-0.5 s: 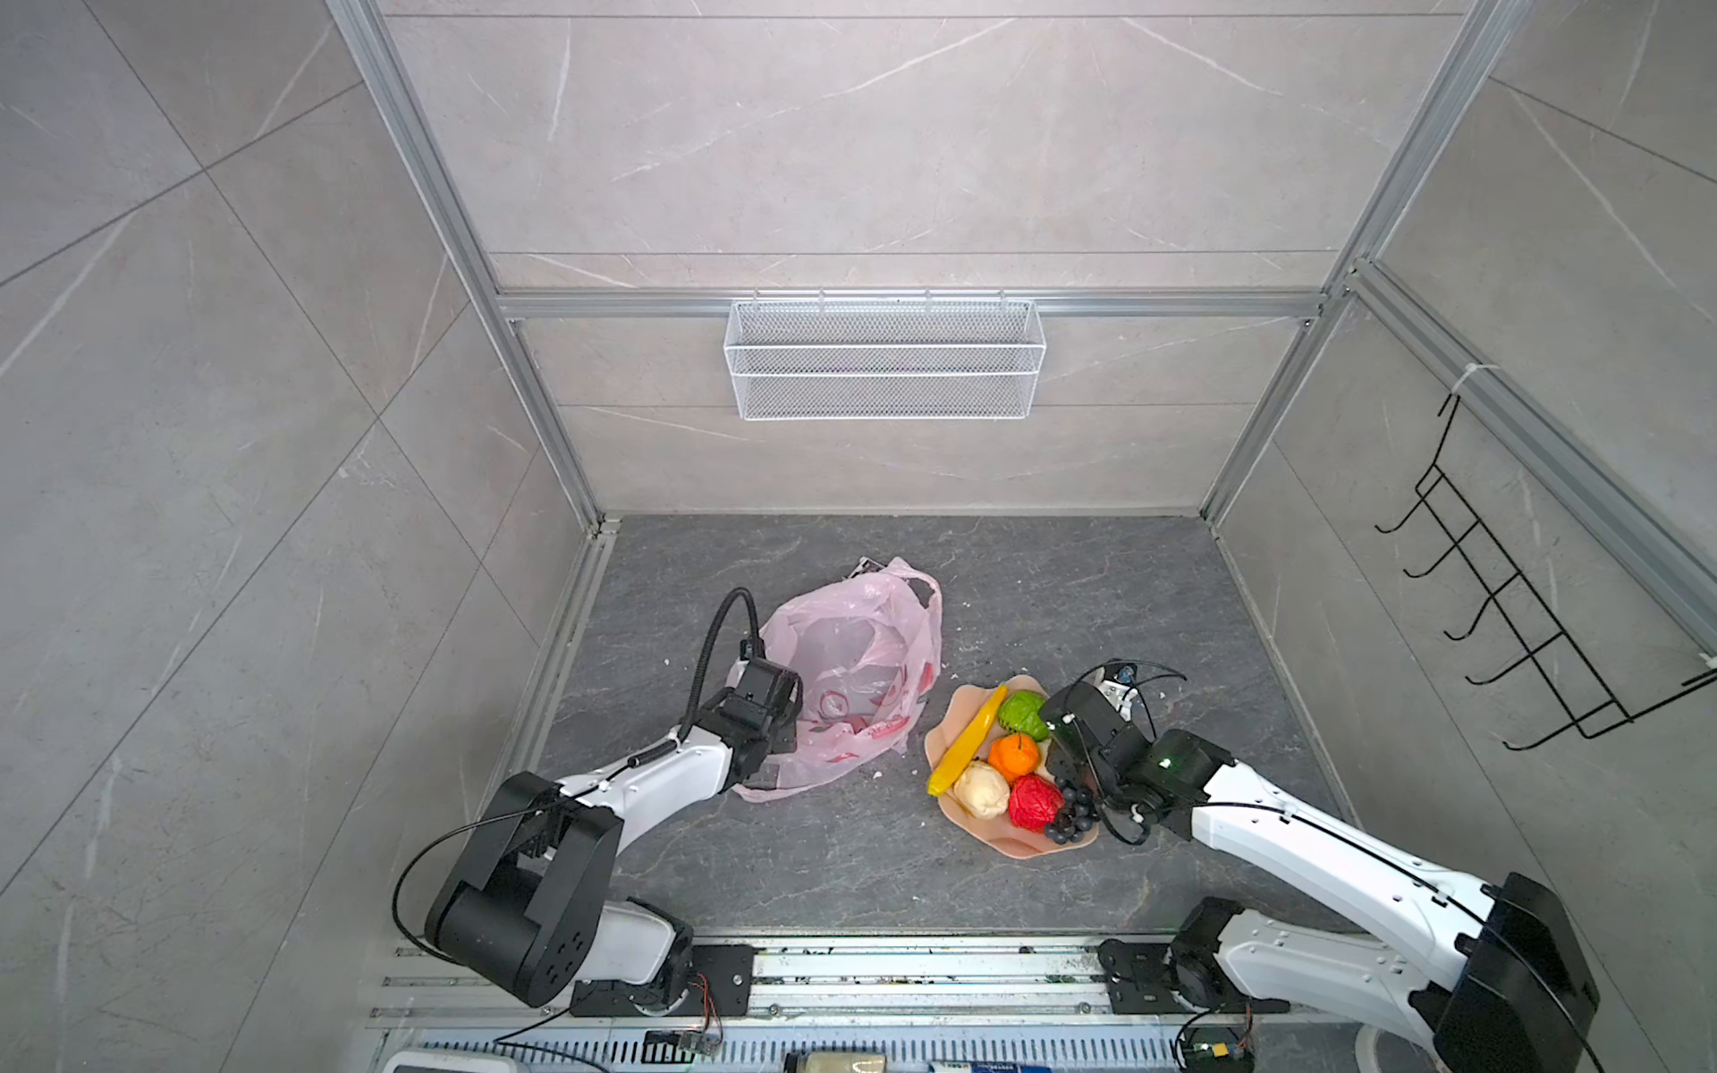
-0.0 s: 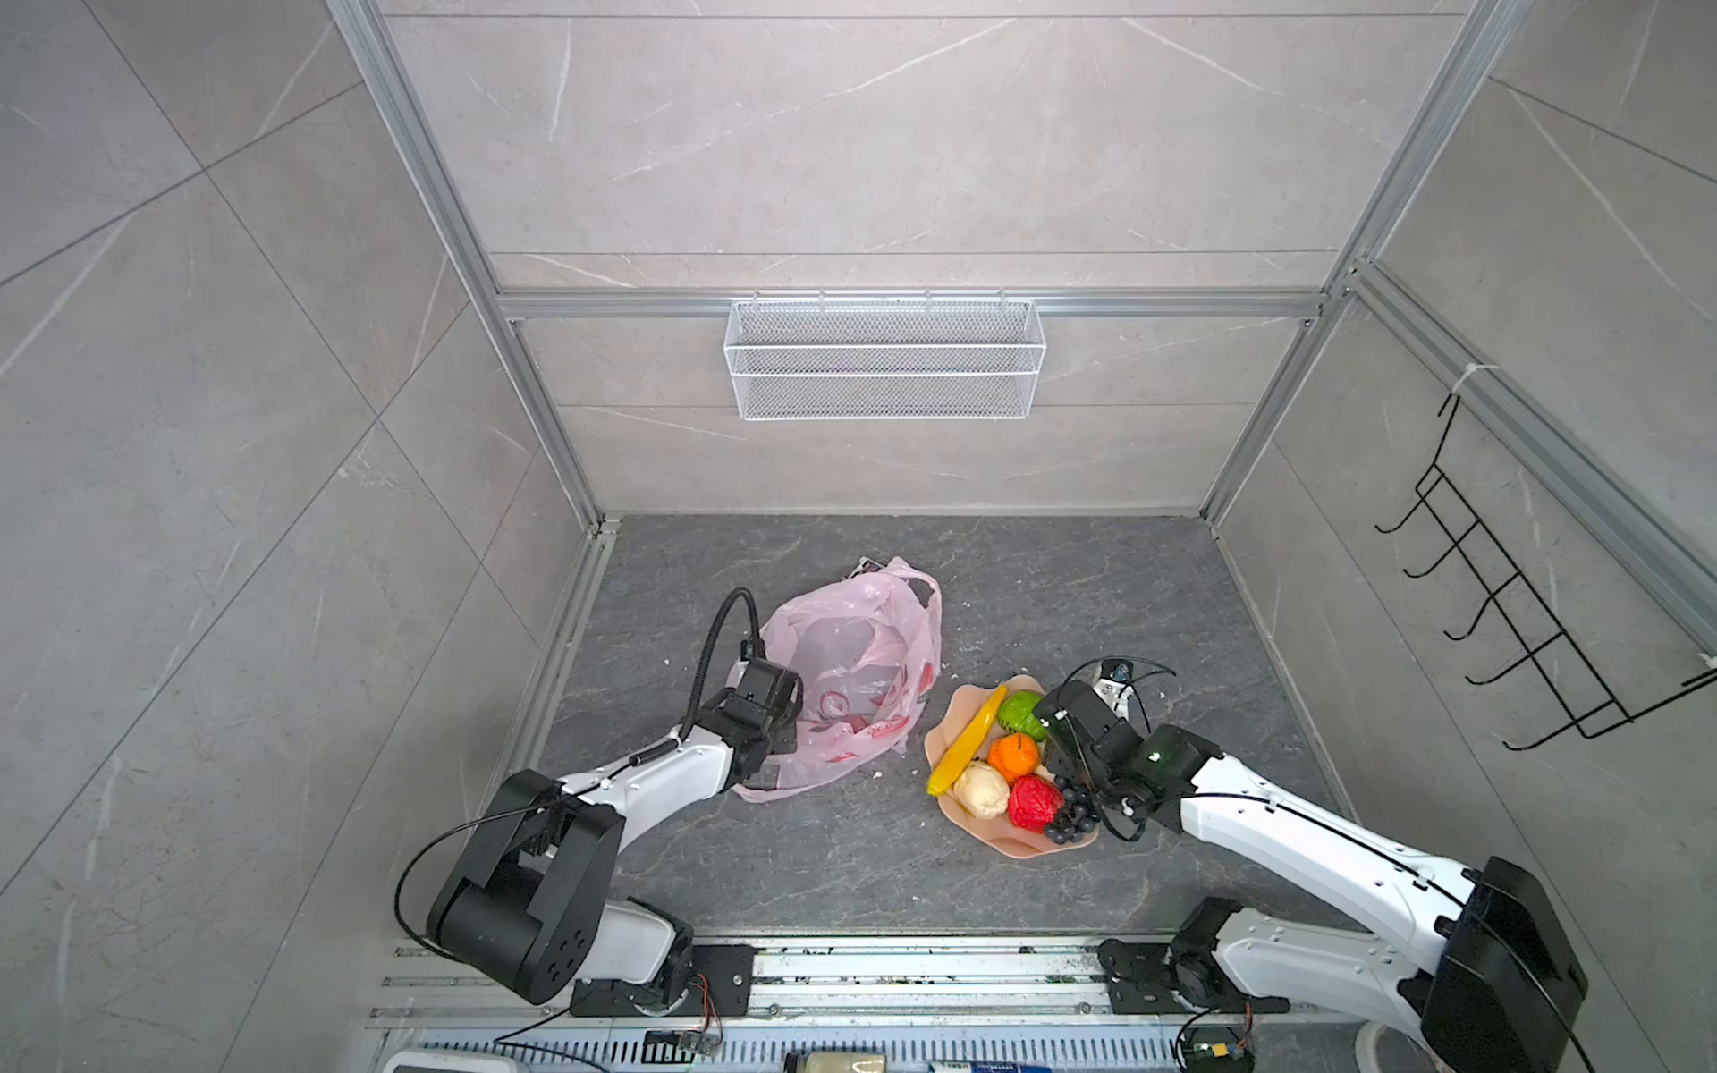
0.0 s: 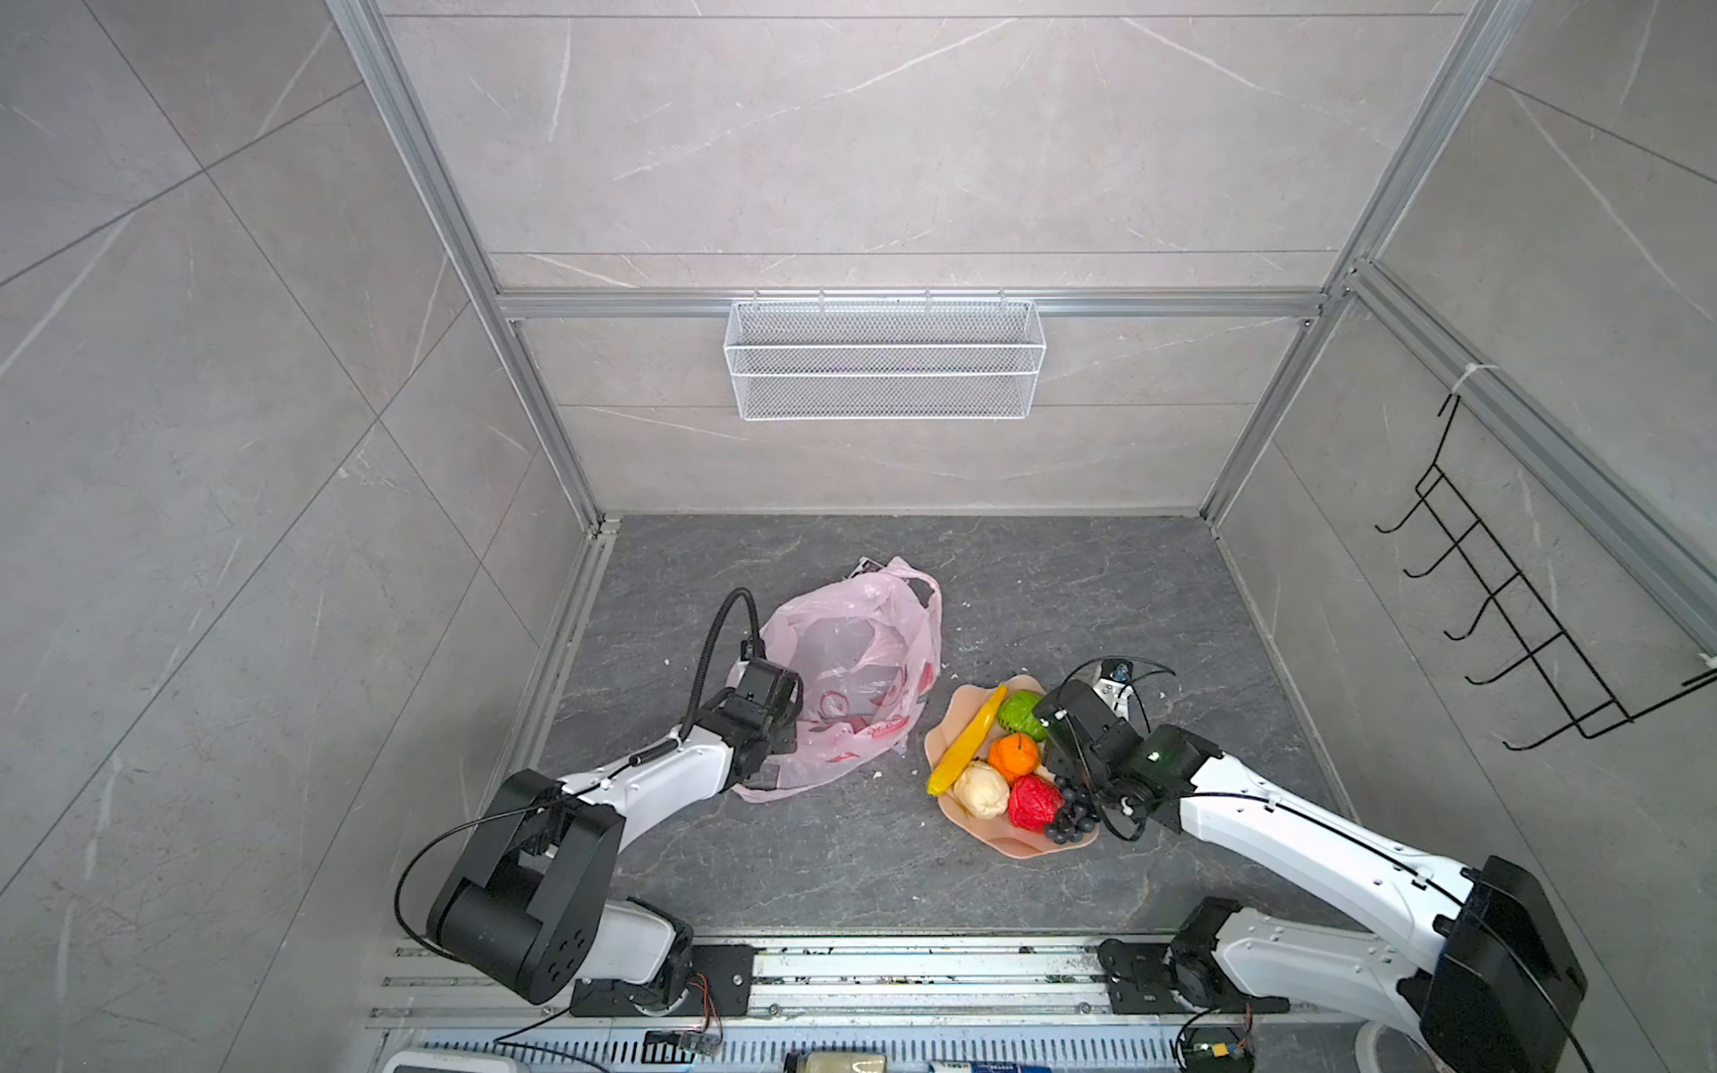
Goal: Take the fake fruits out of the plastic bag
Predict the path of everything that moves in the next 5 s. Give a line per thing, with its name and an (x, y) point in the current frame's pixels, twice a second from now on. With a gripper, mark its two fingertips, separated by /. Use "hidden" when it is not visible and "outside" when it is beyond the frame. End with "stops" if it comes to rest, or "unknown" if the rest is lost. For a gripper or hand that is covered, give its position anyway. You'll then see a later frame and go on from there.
pink plastic bag: (845, 676) (845, 676) (845, 676) (850, 672) (879, 642) (920, 604) (960, 588) (983, 587) (966, 577) stops
left gripper: (789, 735)/(797, 730) (789, 735)/(797, 730) (789, 735)/(797, 730) (793, 728)/(801, 723) (825, 676)/(833, 671) (873, 615)/(881, 609) (905, 593)/(913, 587) (913, 587)/(922, 577) (889, 597)/(901, 565) (864, 643)/(875, 604) (837, 673)/(847, 635)
right gripper: (1044, 765)/(1060, 746) (1044, 758)/(1061, 739) (1044, 751)/(1062, 732) (1048, 746)/(1067, 728) (1072, 748)/(1089, 725) (1084, 759)/(1098, 730) (1084, 762)/(1097, 733) (1088, 772)/(1102, 745) (1079, 792)/(1093, 766) (1057, 792)/(1073, 769) (1041, 783)/(1057, 762)

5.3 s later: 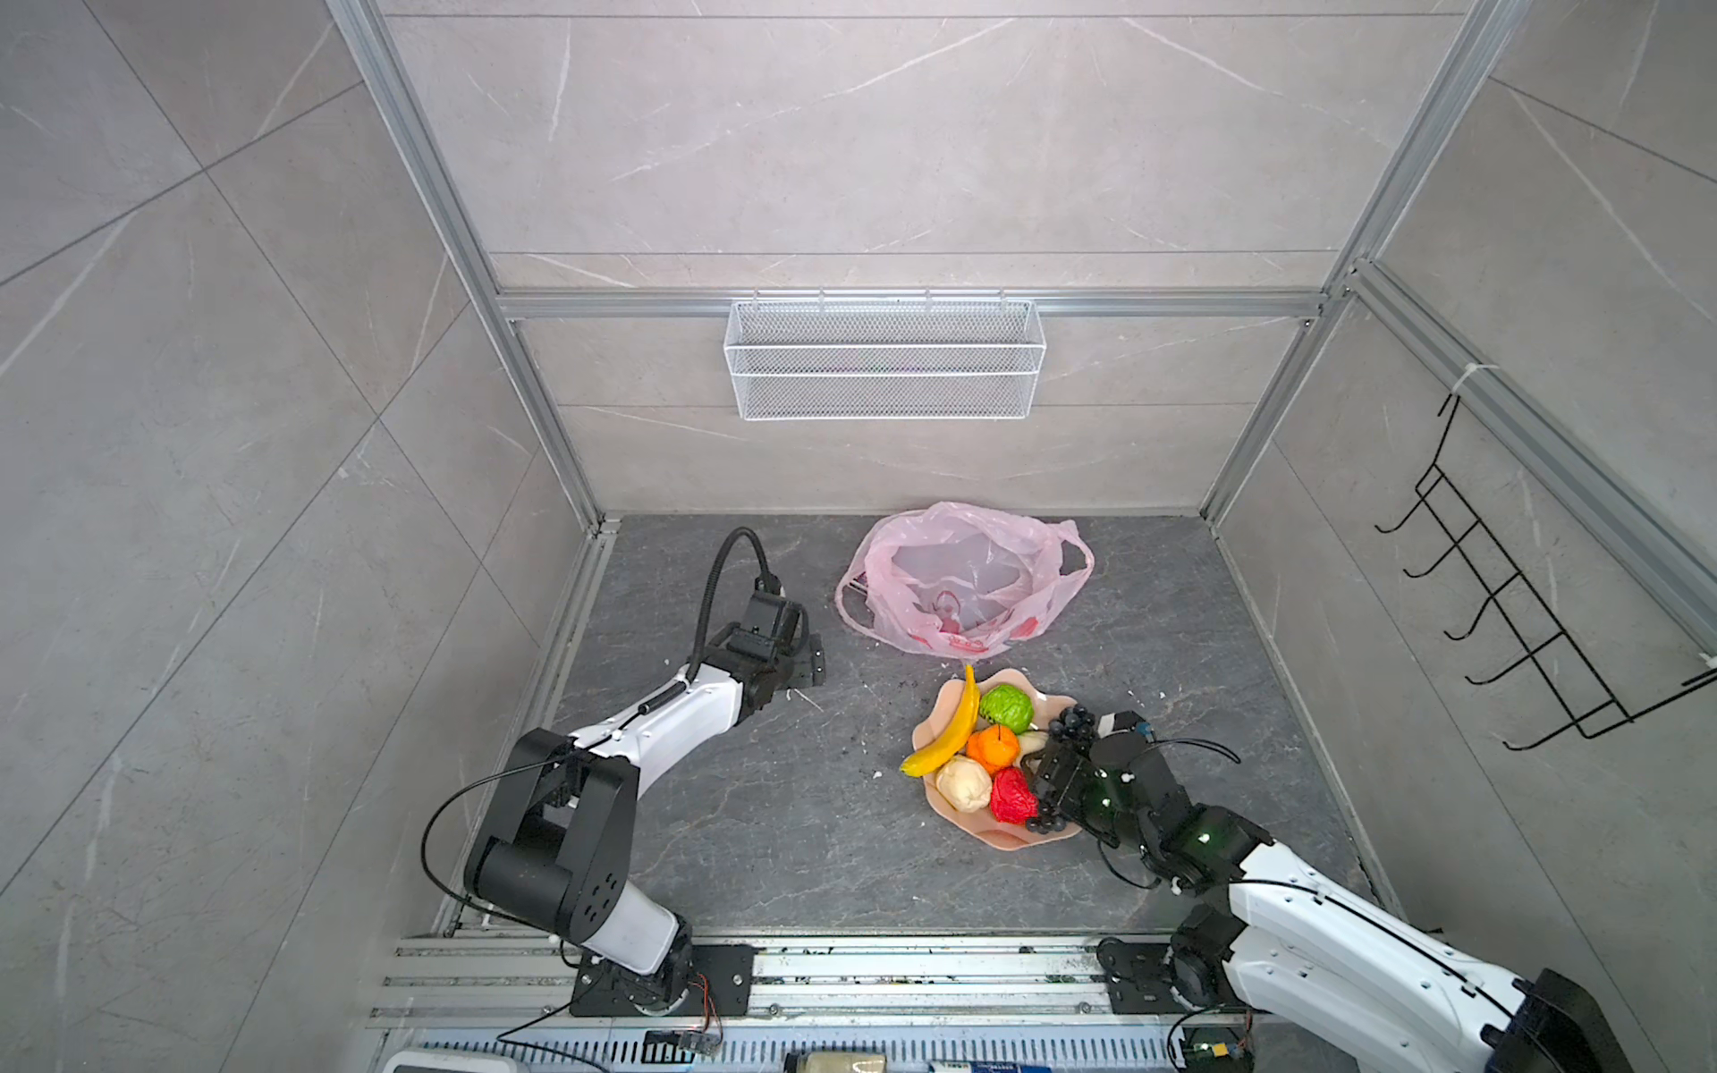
peach scalloped bowl: (1003, 759) (982, 748) (955, 738) (926, 731) stops
yellow banana: (950, 730) (928, 722) (899, 717) (870, 710) stops
green fruit: (1006, 708) (982, 697) (953, 687) (923, 680) stops
orange fruit: (993, 746) (971, 735) (942, 727) (913, 718) stops
cream round fruit: (963, 783) (942, 773) (918, 765) (889, 758) stops
red fruit: (1014, 794) (993, 781) (968, 771) (937, 763) stops
small beige fruit: (1033, 748) (1011, 735) (982, 725) (953, 720) stops
dark grape bunch: (1062, 767) (1038, 751) (1011, 738) (980, 731) stops
left gripper: (816, 684)/(824, 644) (797, 695)/(799, 655) (790, 697)/(793, 657) (787, 695)/(790, 655) (786, 695)/(788, 655) (776, 704)/(778, 663) (745, 714)/(742, 673) (727, 715)/(725, 676) stops
right gripper: (1030, 778)/(1046, 756) (1006, 759)/(1022, 738) (977, 744)/(993, 722) (950, 736)/(966, 715) (956, 737)/(969, 712) (1009, 760)/(1017, 724) (1048, 729)/(1053, 686) (1074, 714)/(1080, 674) (1097, 700)/(1105, 662) stops

